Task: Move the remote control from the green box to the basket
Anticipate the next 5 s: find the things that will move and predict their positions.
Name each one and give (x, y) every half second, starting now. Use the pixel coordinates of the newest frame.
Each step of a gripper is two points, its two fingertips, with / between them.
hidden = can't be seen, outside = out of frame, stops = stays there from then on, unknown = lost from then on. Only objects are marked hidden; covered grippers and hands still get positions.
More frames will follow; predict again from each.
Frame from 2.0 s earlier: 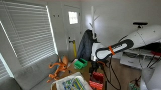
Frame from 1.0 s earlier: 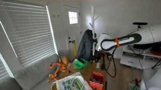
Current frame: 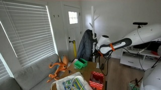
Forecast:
gripper: (96, 58)/(91, 58) (92, 55)/(87, 56) (90, 55)/(85, 56) (86, 53)/(82, 54) (82, 55)/(78, 57) (80, 58)/(78, 59) (81, 57)/(79, 59) (80, 57)/(77, 58) (80, 58)/(77, 60) stops

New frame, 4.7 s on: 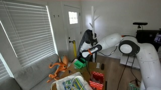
black remote control: (81, 61) (81, 60) (80, 60) (80, 60) (84, 62) (88, 64) (89, 65) (92, 71) (93, 71) (94, 71) (95, 71)
gripper: (79, 58)/(78, 59) (79, 56)/(77, 57) (78, 53)/(76, 53) (77, 56)/(75, 57) (83, 57)/(81, 58) (83, 61)/(81, 62) (83, 62)/(82, 63) (88, 66)/(86, 67) (98, 64)/(95, 65) (95, 64)/(93, 66) (90, 66)/(88, 68)

